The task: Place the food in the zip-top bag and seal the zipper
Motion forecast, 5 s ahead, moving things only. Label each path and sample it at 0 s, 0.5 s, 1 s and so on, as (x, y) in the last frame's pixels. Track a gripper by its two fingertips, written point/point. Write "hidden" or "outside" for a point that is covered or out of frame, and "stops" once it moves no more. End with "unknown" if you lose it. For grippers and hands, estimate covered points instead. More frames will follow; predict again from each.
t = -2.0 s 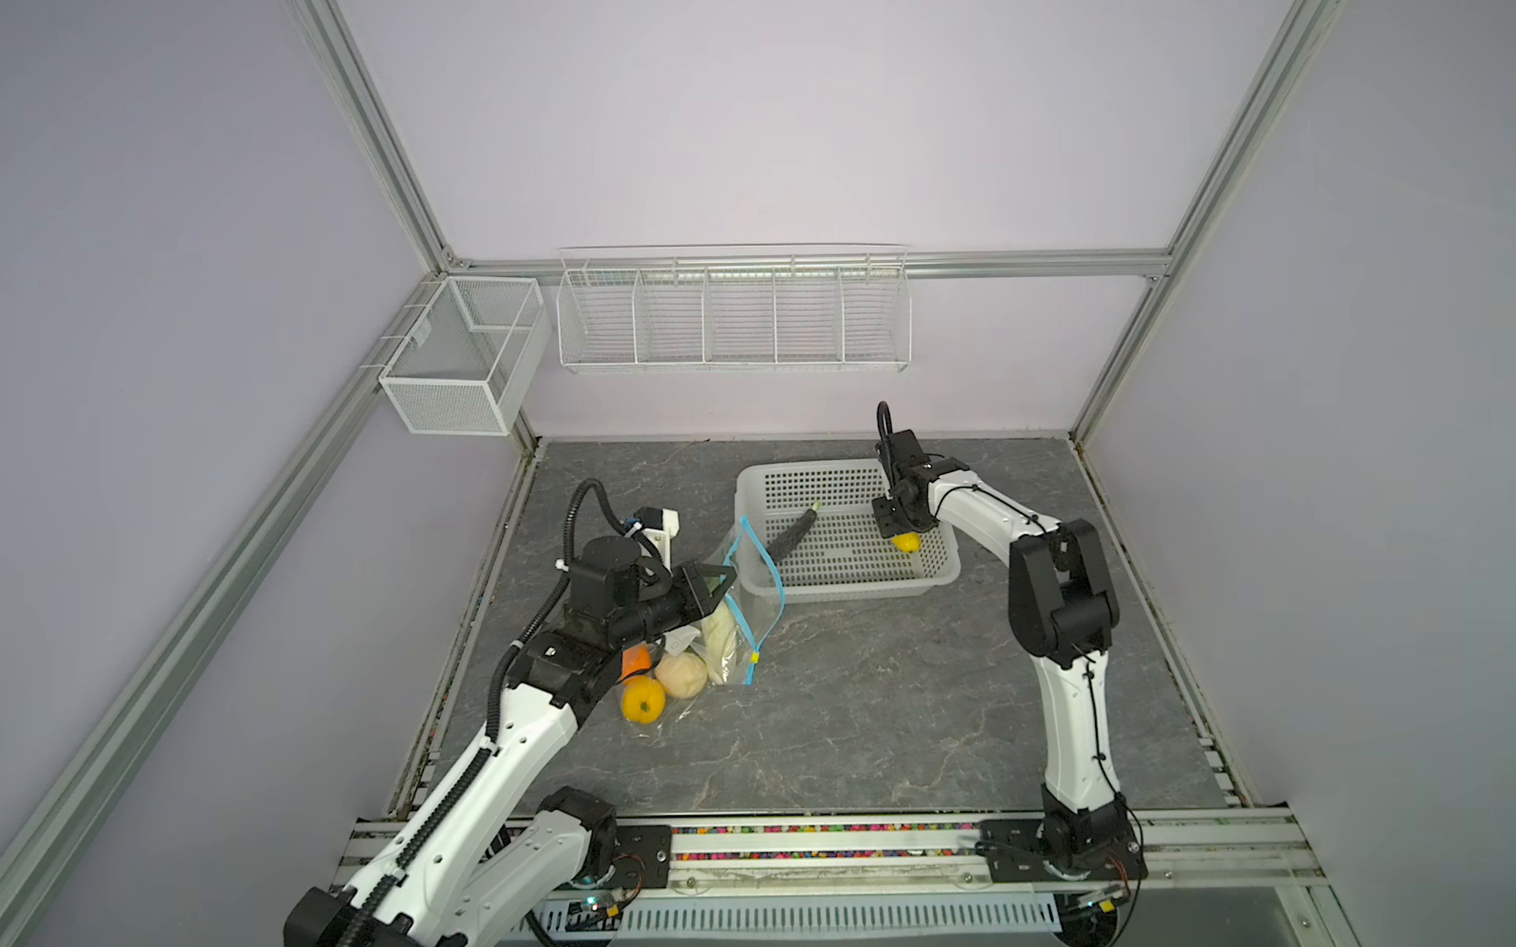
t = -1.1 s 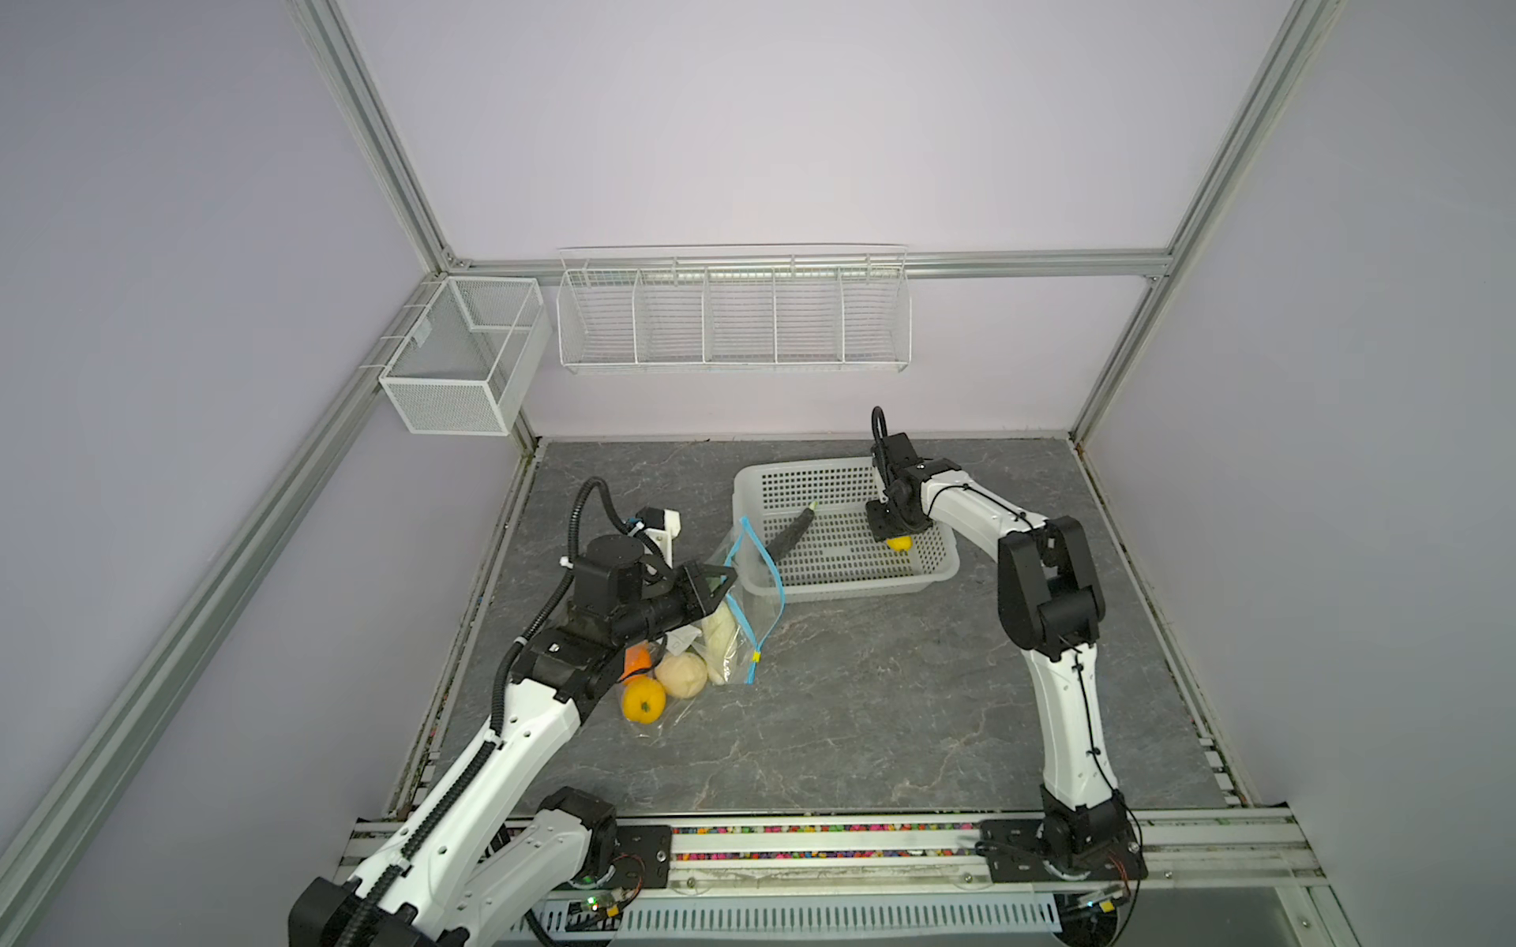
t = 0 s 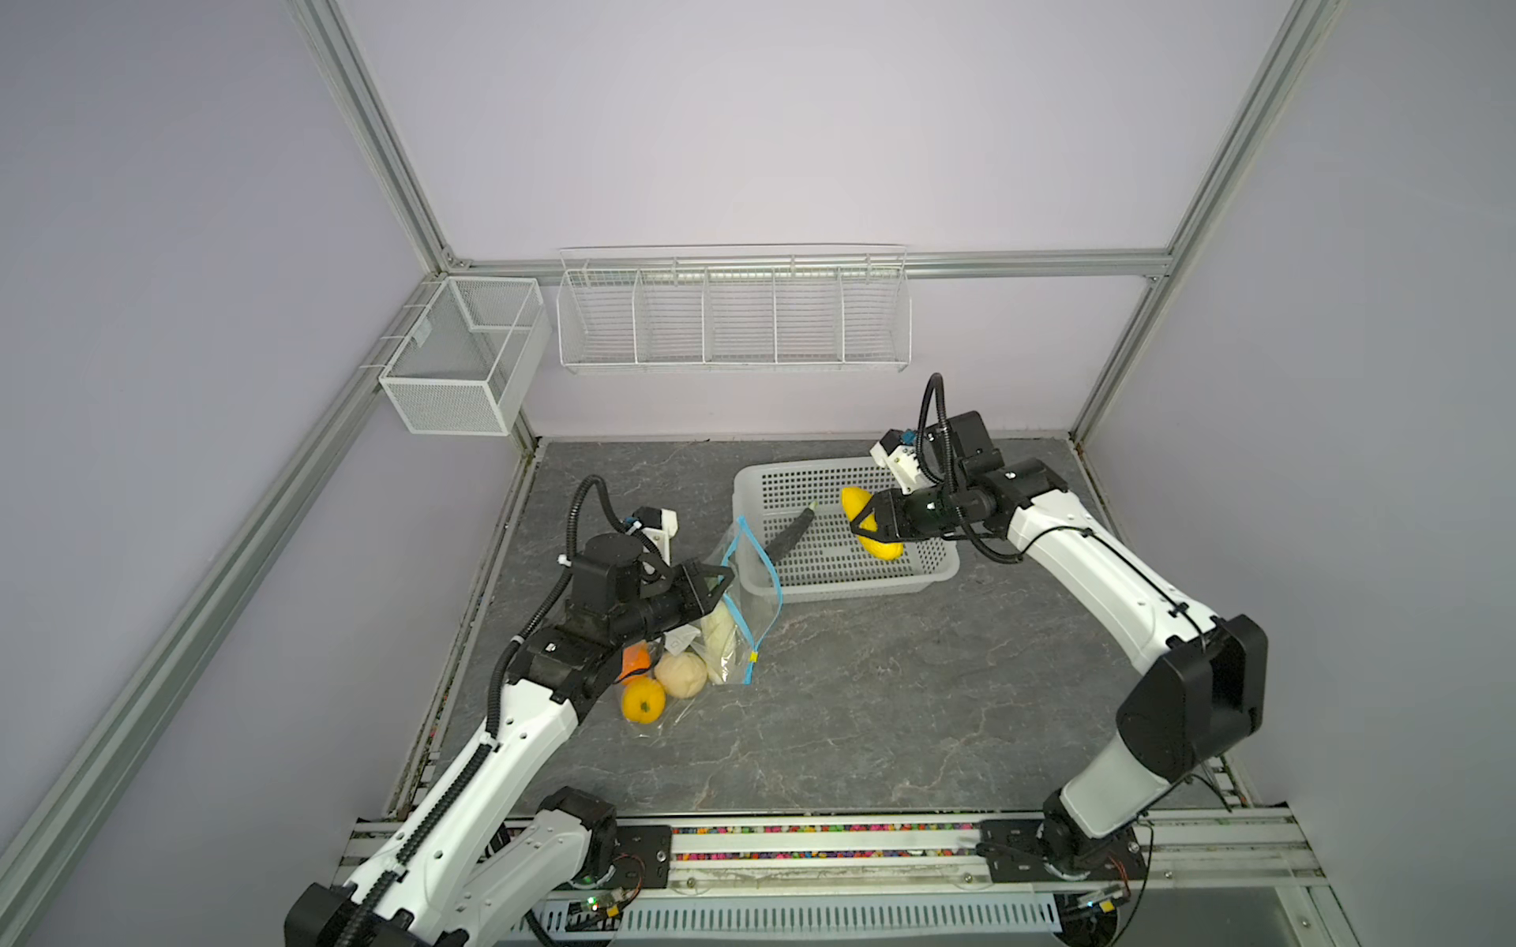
yellow elongated vegetable: (869, 523) (798, 549) (775, 561) (762, 566) (759, 571) (752, 590) (743, 617) stops
right gripper: (857, 528)/(874, 511) (787, 556)/(801, 535) (761, 565)/(777, 545) (746, 568)/(764, 549) (744, 567)/(761, 545) (749, 563)/(764, 539) (759, 557)/(771, 534) (785, 544)/(795, 522) (812, 535)/(822, 515) (841, 535)/(850, 514) (827, 539)/(837, 518)

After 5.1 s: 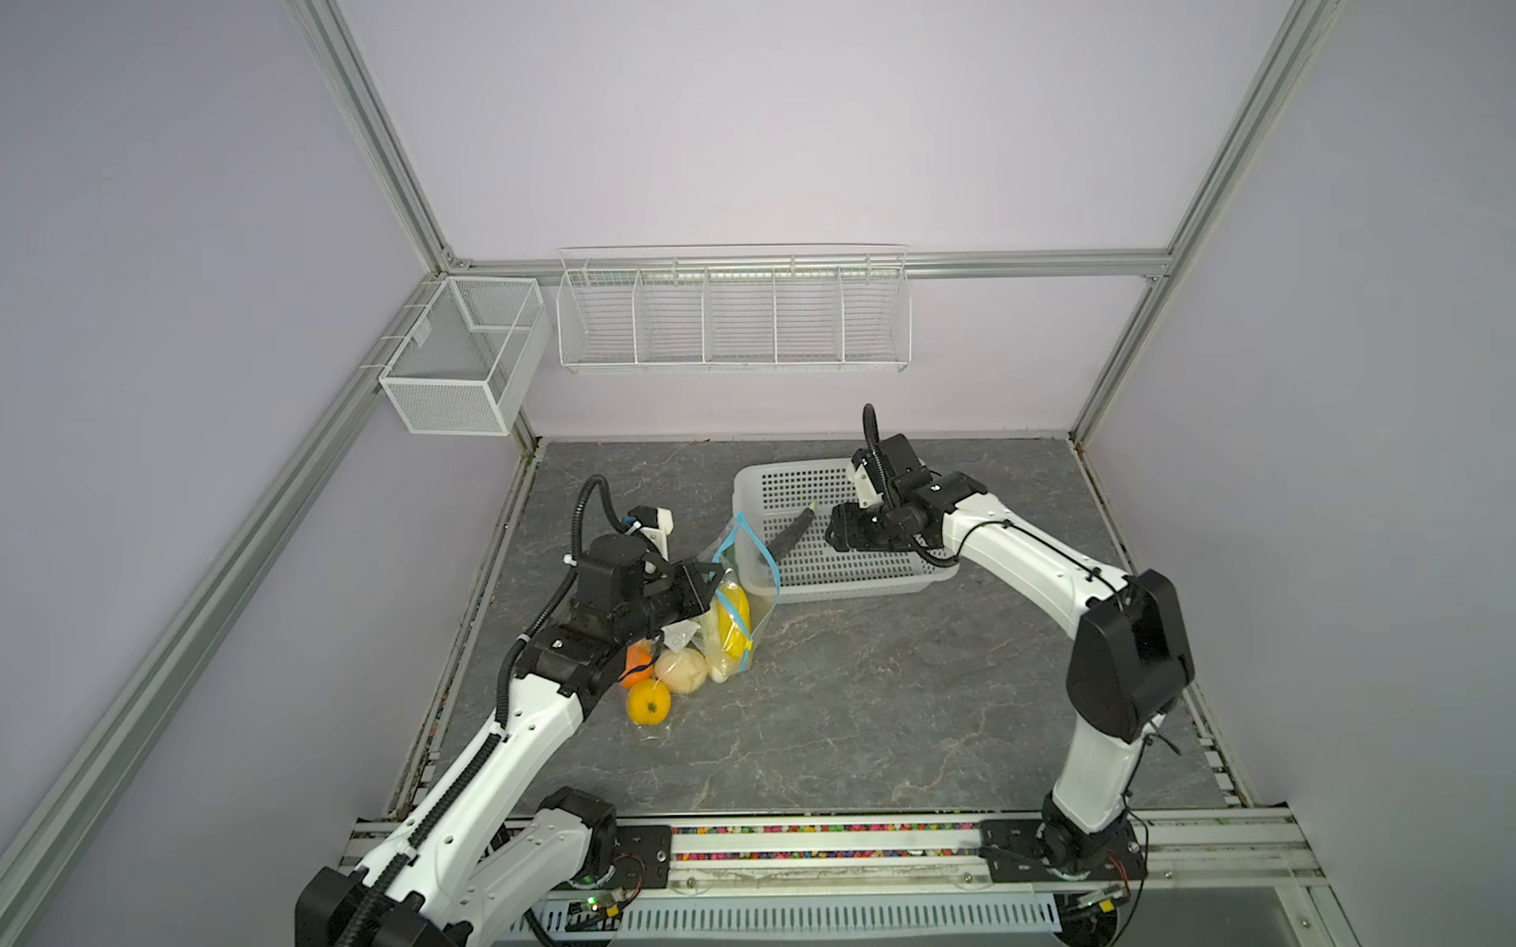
dark eggplant with green stem: (789, 535) (788, 535) (785, 535) (785, 536) (790, 537) (799, 536) (812, 530) (822, 526) (826, 509) (791, 513) (771, 542)
right gripper: (824, 540)/(834, 518) (794, 538)/(795, 518) (787, 540)/(776, 524) (793, 542)/(776, 530) (799, 541)/(782, 533) (806, 538)/(789, 531) (820, 528)/(803, 521) (831, 523)/(815, 516) (834, 511)/(819, 500) (794, 516)/(785, 496) (775, 534)/(768, 513)

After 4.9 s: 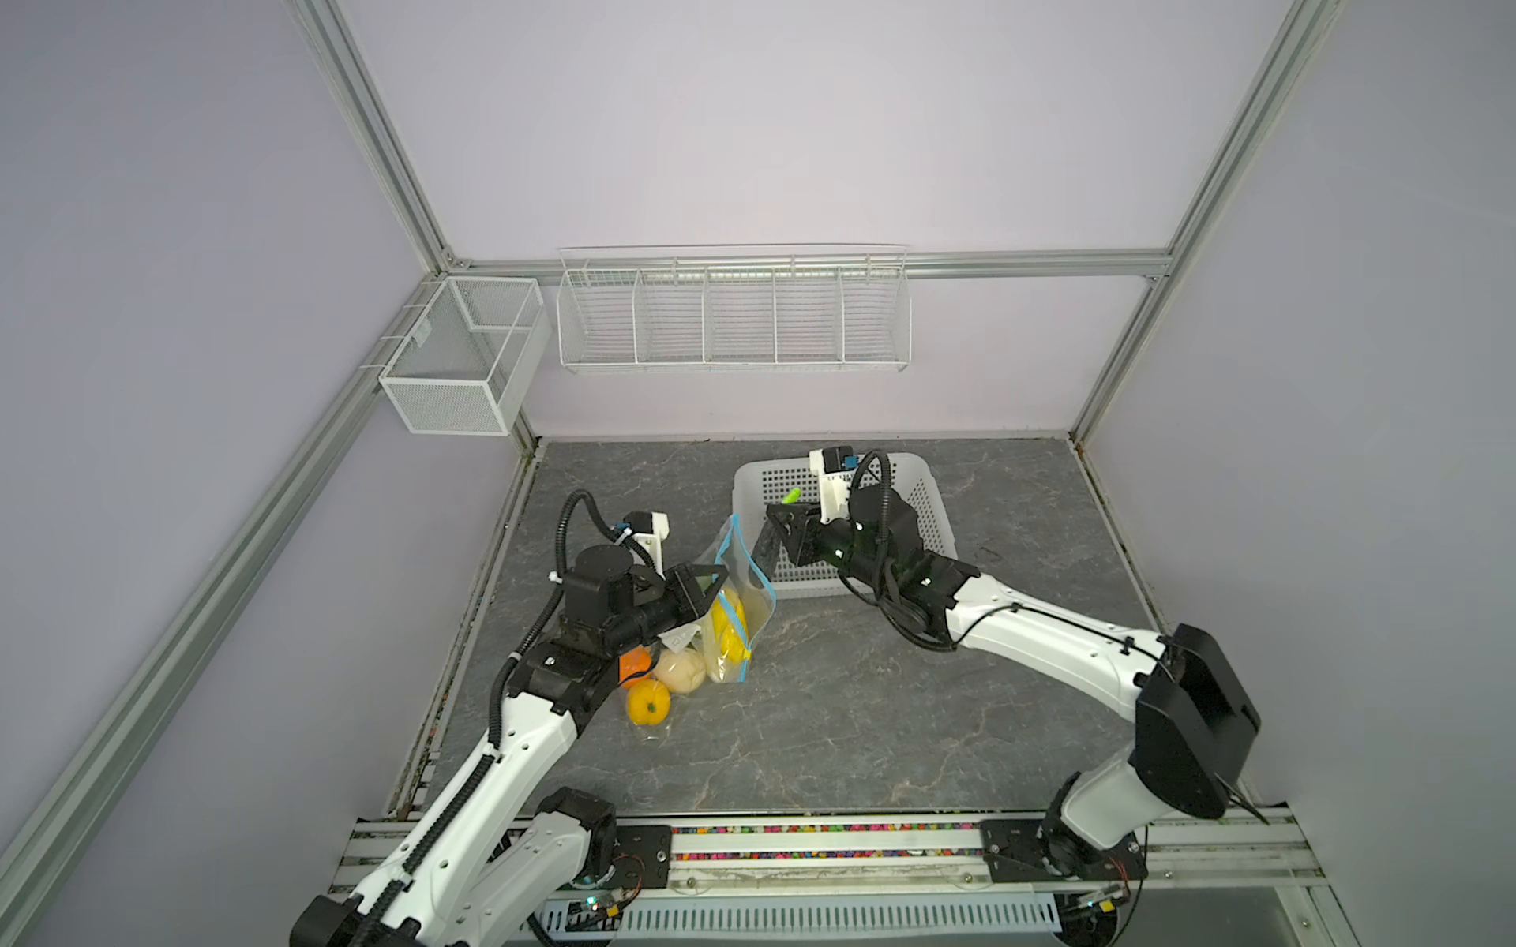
yellow elongated vegetable: (730, 623) (730, 623) (730, 624) (730, 625) (730, 625) (732, 624) (743, 621) (765, 616) stops
dark eggplant with green stem: (772, 540) (764, 548) (755, 557) (746, 566) (734, 585) stops
clear zip-top bag with blue zipper: (704, 630) (703, 629) (702, 628) (701, 627) (699, 627) (700, 627) (709, 624) (728, 615) stops
white perforated plastic basket: (843, 521) (843, 521) (843, 521) (843, 521) (843, 521) (843, 521) (843, 521) (843, 521) (839, 510) (833, 496) (829, 485)
round yellow fruit: (649, 703) (648, 703) (647, 703) (647, 703) (647, 703) (647, 703) (660, 700) (694, 691) stops
red-orange fruit: (635, 663) (633, 664) (632, 664) (630, 665) (630, 665) (630, 665) (646, 662) (686, 653) stops
round beige vegetable: (680, 670) (679, 670) (678, 670) (678, 670) (678, 670) (678, 670) (692, 668) (729, 662) stops
white elongated vegetable: (715, 642) (714, 642) (712, 642) (711, 642) (711, 642) (711, 642) (723, 640) (752, 637) stops
right gripper: (777, 533)/(770, 511) (768, 541)/(760, 521) (760, 550)/(751, 530) (751, 559)/(741, 540) (734, 578)/(729, 561) (733, 586)/(725, 562) (767, 592)/(759, 567) (831, 604)/(825, 588) (837, 599)/(833, 585) (830, 590)/(825, 577) (818, 582)/(814, 570)

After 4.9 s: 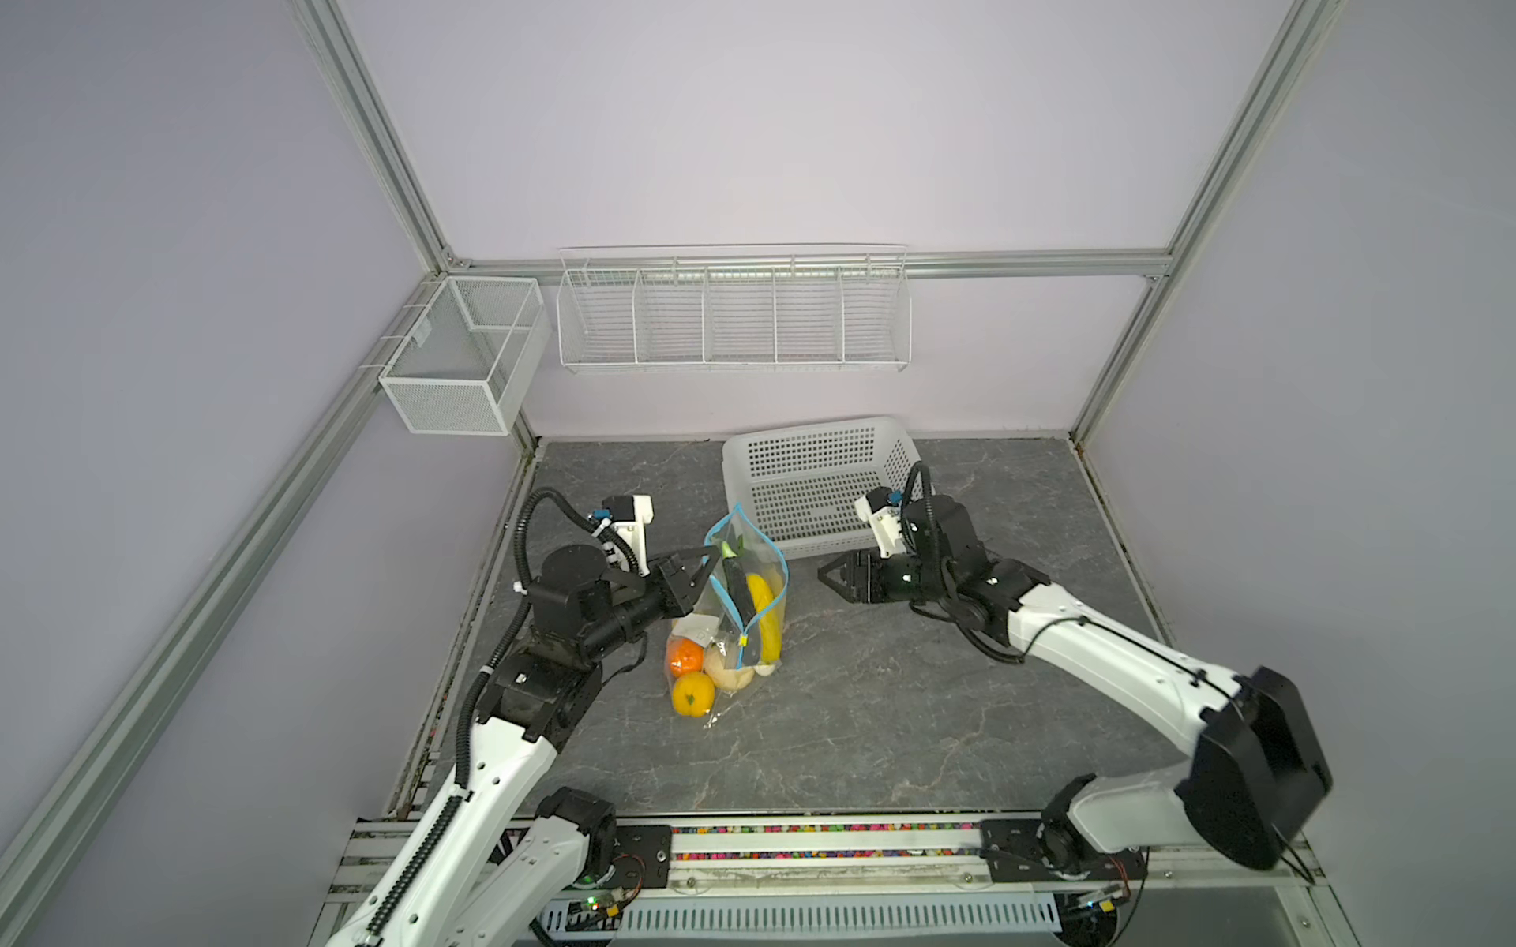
yellow elongated vegetable: (765, 618) (766, 618) (767, 618) (770, 609) (768, 581) (717, 623) (706, 651) stops
dark eggplant with green stem: (737, 592) (738, 593) (739, 594) (741, 595) (752, 603) (729, 634) (725, 653) stops
clear zip-top bag with blue zipper: (730, 616) (730, 616) (730, 616) (737, 610) (764, 590) (750, 602) (746, 613) stops
round yellow fruit: (692, 694) (693, 695) (694, 696) (712, 690) (783, 665) (776, 669) (770, 682) stops
red-orange fruit: (685, 656) (686, 657) (687, 658) (701, 655) (755, 646) (741, 659) (730, 682) stops
round beige vegetable: (730, 668) (730, 669) (730, 670) (744, 659) (796, 623) (768, 625) (760, 637) stops
white elongated vegetable: (753, 639) (753, 641) (753, 642) (761, 632) (783, 600) (747, 599) (739, 616) stops
right gripper: (824, 582)/(820, 571) (794, 578)/(791, 568) (776, 576)/(774, 568) (778, 565)/(776, 558) (758, 526)/(756, 519) (737, 530)/(735, 522) (737, 541)/(740, 527) (805, 563)/(818, 531) (802, 599)/(810, 582) (799, 609)/(803, 601) (796, 598)/(799, 593)

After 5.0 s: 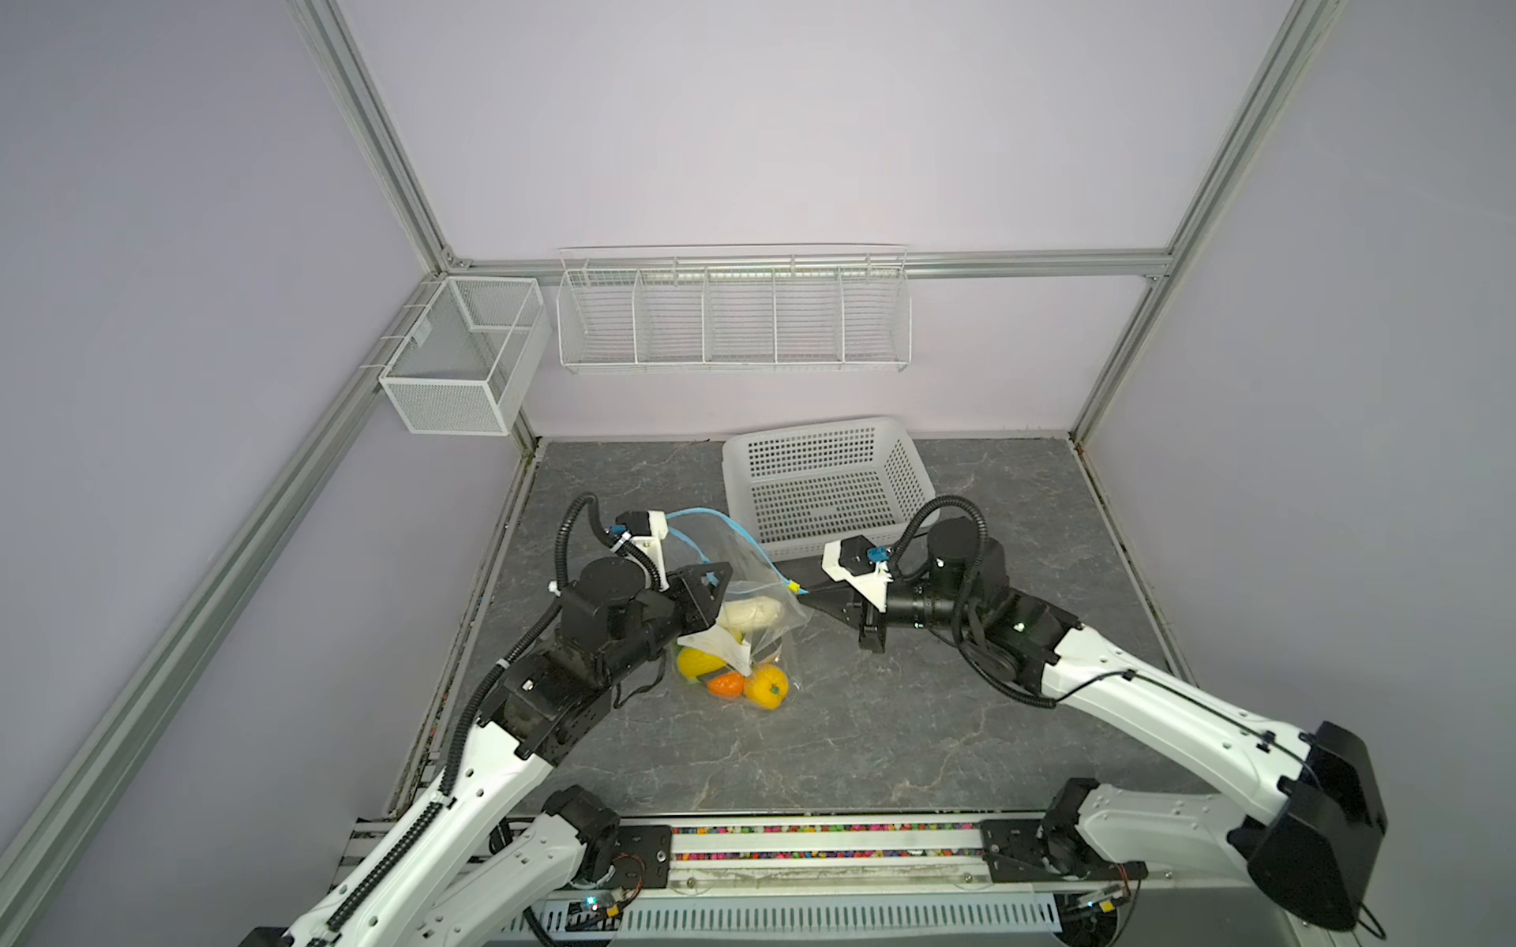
yellow elongated vegetable: (706, 658) (715, 663) (732, 668) (751, 669) (765, 670) (765, 670) (770, 674) stops
dark eggplant with green stem: (725, 661) (730, 670) (741, 675) (755, 676) stops
clear zip-top bag with blue zipper: (737, 613) (741, 616) (756, 627) (768, 627) stops
round yellow fruit: (767, 687) (777, 694) (791, 696) (812, 693) (827, 691) (827, 689) (829, 682) stops
red-orange fruit: (727, 684) (737, 689) (749, 694) (769, 694) (784, 694) stops
round beige vegetable: (760, 642) (770, 642) (782, 646) (798, 644) (810, 642) (810, 642) (806, 639) hidden hidden hidden hidden
white elongated vegetable: (744, 616) (746, 620) (758, 623) (774, 621) (787, 620) (787, 620) (782, 622) stops
left gripper: (730, 563)/(730, 568) (720, 554)/(711, 585) (767, 540)/(744, 568) (811, 543)/(796, 570) (849, 545)/(839, 571) (848, 545)/(843, 564) (844, 547)/(843, 555) (840, 545)/(840, 552) (832, 545)/(832, 552) (823, 545)/(823, 552) (810, 547)/(810, 554)
right gripper: (796, 597)/(798, 592) (798, 571)/(801, 563) (815, 573)/(817, 566) (831, 561)/(832, 554) (843, 552)/(843, 545) (845, 552)/(845, 545) (846, 549)/(846, 542) (842, 547)/(842, 540) stops

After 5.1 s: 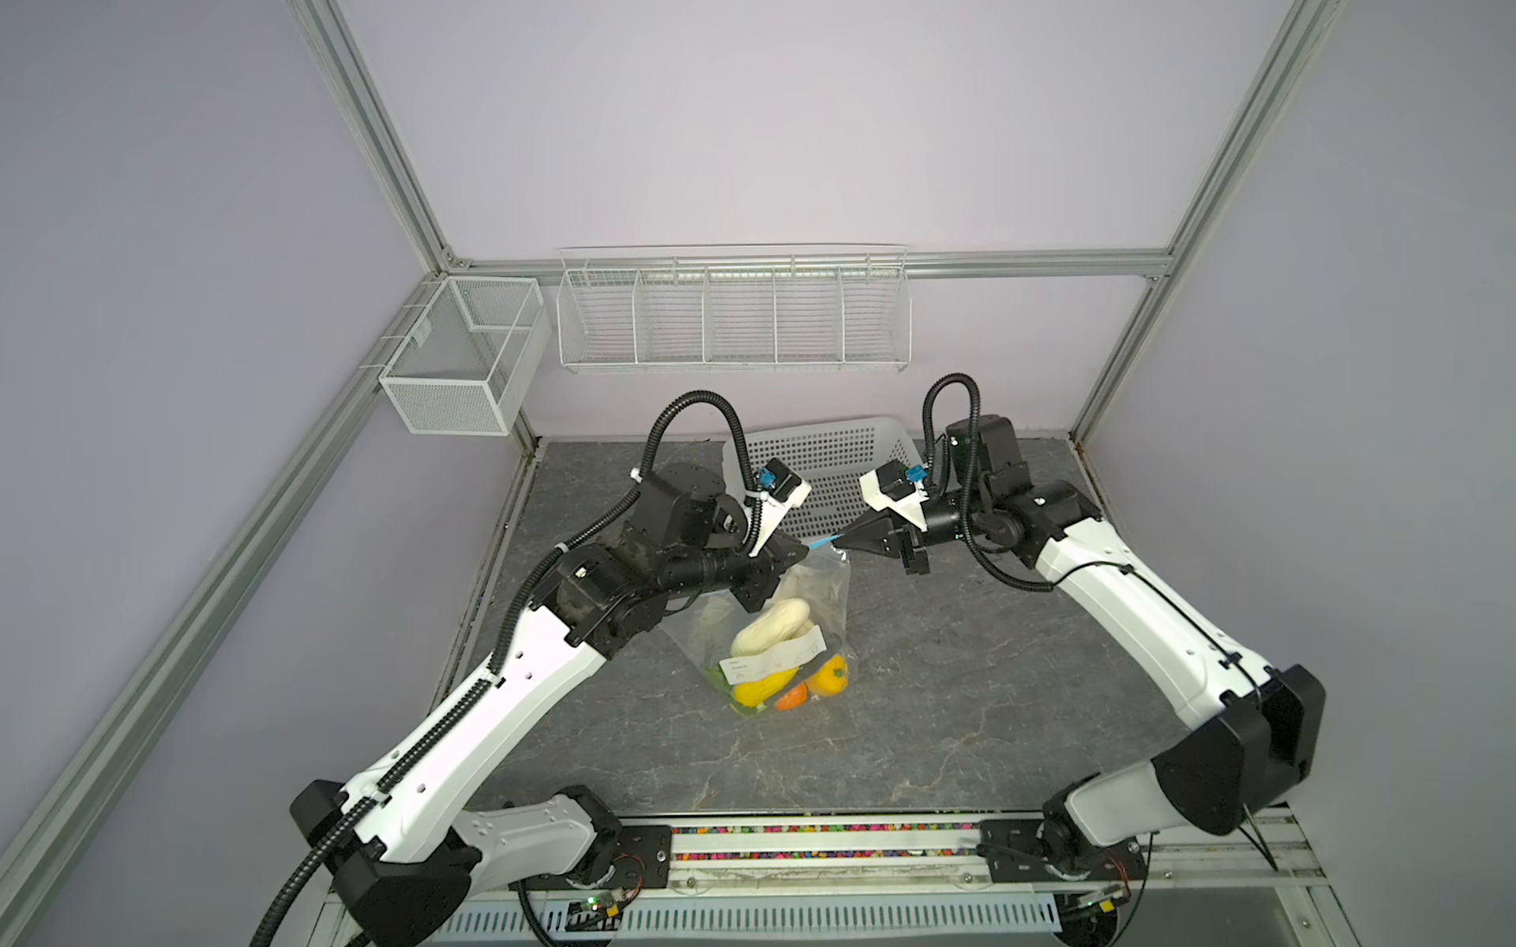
left gripper: (808, 547)/(808, 554) (804, 547)/(804, 554) (809, 549)/(809, 556) (810, 548)/(810, 555) (807, 544)/(807, 551) (801, 542)/(801, 549) (784, 547)/(784, 554) (772, 559)/(772, 566) (764, 576)/(764, 583) (756, 590)/(756, 597) (744, 599)/(744, 606)

